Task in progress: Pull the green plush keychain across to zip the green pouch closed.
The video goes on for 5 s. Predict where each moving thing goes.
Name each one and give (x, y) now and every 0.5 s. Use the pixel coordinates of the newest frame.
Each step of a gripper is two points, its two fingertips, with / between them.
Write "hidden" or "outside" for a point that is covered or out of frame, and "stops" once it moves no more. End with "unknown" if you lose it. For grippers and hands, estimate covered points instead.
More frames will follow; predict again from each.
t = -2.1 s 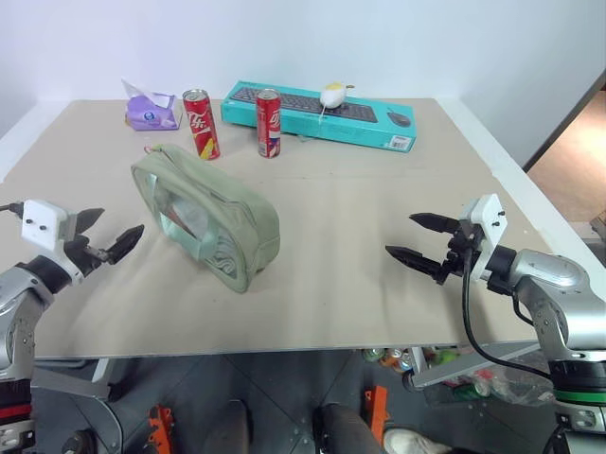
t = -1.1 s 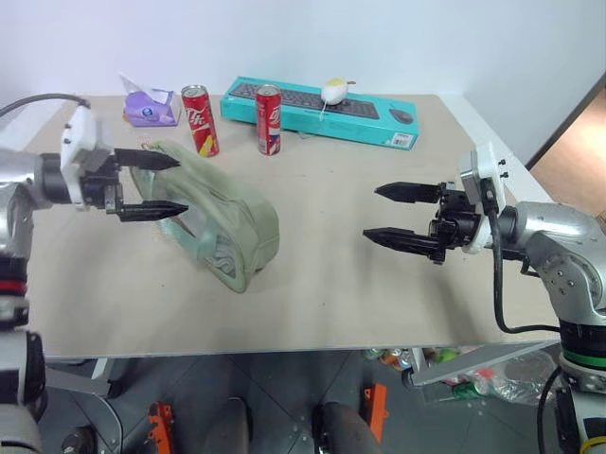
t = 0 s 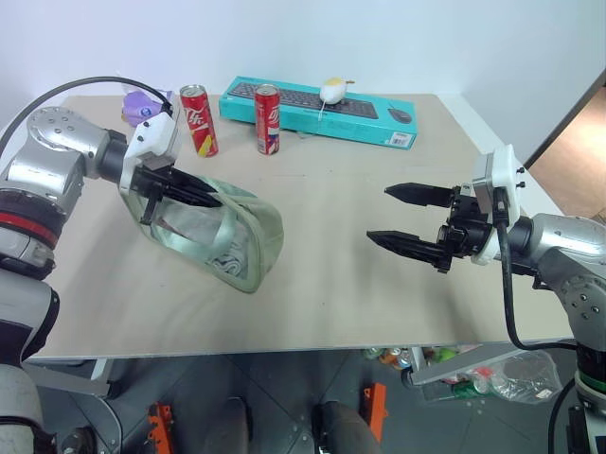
green pouch with clear window: (205, 225) (245, 228) (275, 224) (300, 212) (299, 212) (289, 212) (291, 210) (292, 210) (295, 209) (308, 207) (304, 206)
green plush keychain: hidden hidden hidden hidden hidden (215, 181) (218, 178) (219, 177) (221, 179) (228, 187) (223, 187)
left gripper: (218, 192)/(223, 204) (262, 184)/(267, 198) (301, 179)/(306, 193) (329, 171)/(333, 184) (337, 157)/(347, 185) (262, 124)/(279, 161) (197, 157)/(230, 190) (183, 159)/(222, 190) (170, 164)/(207, 190) (167, 178)/(201, 192) (200, 183)/(224, 194)
right gripper: (384, 190)/(366, 233) (382, 186)/(364, 230) (382, 184)/(361, 227) (382, 185)/(361, 228) (383, 182)/(361, 224) (383, 175)/(357, 212) (368, 188)/(350, 213) (361, 203)/(351, 209) (366, 203)/(357, 209) (381, 195)/(372, 202) (376, 191)/(367, 200)

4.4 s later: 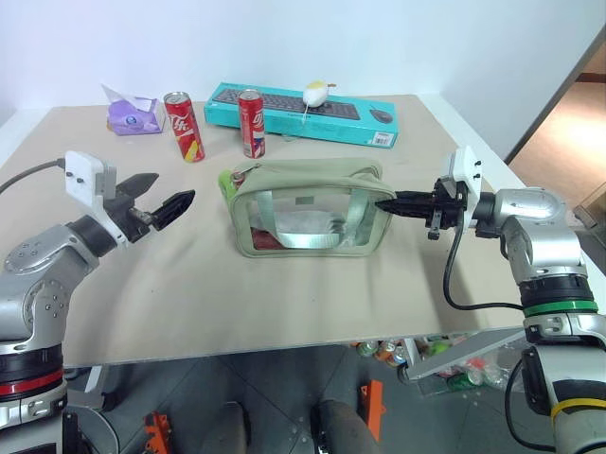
green plush keychain: (229, 187) (223, 187) (223, 185) (225, 174) (228, 126) (284, 147) (302, 166) (293, 175) (305, 148) (238, 195) (224, 205)
left gripper: (159, 175)/(195, 191) (196, 184)/(222, 195) (214, 178)/(230, 188) (227, 166)/(234, 173) (226, 114)/(230, 124) (288, 135)/(291, 145) (308, 153)/(310, 165) (304, 134)/(302, 178) (294, 106)/(295, 162) (279, 128)/(284, 175) (208, 156)/(228, 188)

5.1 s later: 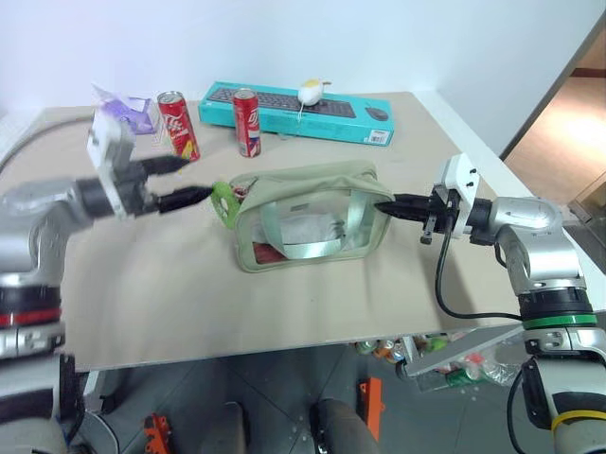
green pouch with clear window: (311, 217) (311, 217) (311, 217) (314, 215) (316, 209) (317, 204) (316, 207) (314, 212) stops
green plush keychain: (225, 204) (225, 202) (226, 202) (233, 192) (265, 165) (305, 138) (303, 147) (291, 165) (283, 175) stops
left gripper: (190, 161)/(214, 190) (208, 192)/(231, 219) (220, 182)/(237, 210) (228, 183)/(233, 190) (261, 153)/(265, 162) (300, 123)/(305, 133) (298, 127)/(302, 148) (285, 136)/(289, 174) (272, 134)/(276, 185) (218, 170)/(233, 208) (230, 192)/(257, 219)

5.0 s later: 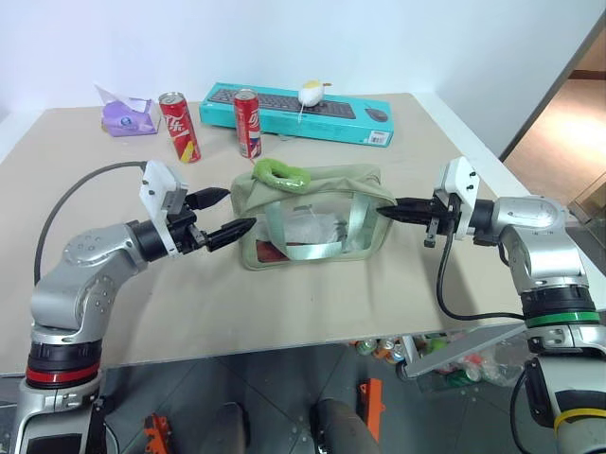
green pouch with clear window: (313, 216) (314, 216) (314, 216) (317, 216) (319, 217) (319, 217) (319, 217) (319, 215) (315, 206) (313, 201) (311, 191)
green plush keychain: (282, 175) (282, 175) (283, 175) (285, 176) (287, 177) (287, 174) (286, 159) (301, 132) (318, 123) (344, 115) (434, 122)
left gripper: (230, 192)/(257, 219) (246, 199)/(255, 207) (249, 200)/(255, 206) (251, 201)/(256, 206) (252, 201)/(258, 206) (253, 201)/(259, 205) (252, 199)/(258, 203) (251, 196)/(257, 200) (243, 184)/(249, 188) (241, 179)/(246, 184) (239, 170)/(244, 174)
right gripper: (384, 201)/(376, 209) (385, 198)/(374, 213) (386, 191)/(371, 221) (351, 138)/(338, 194) (303, 143)/(294, 202) (296, 165)/(291, 192) (300, 159)/(295, 172) (318, 128)/(312, 139) (336, 116)/(330, 129) (363, 112)/(357, 123) (449, 121)/(442, 129)

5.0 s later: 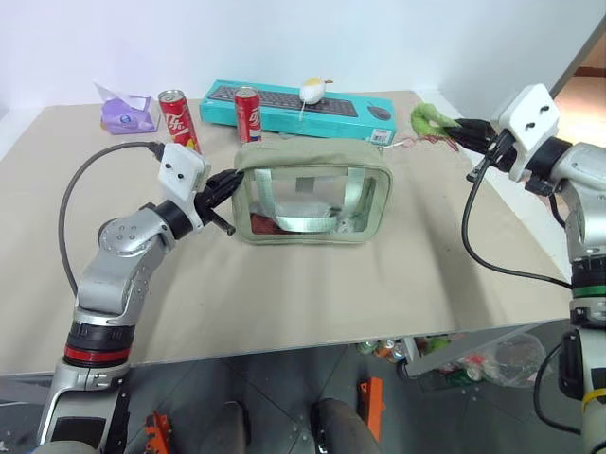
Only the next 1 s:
green plush keychain: (434, 122) (411, 198) (395, 218)
right gripper: (449, 121)/(442, 129) (423, 201)/(417, 206) (401, 223)/(391, 228)

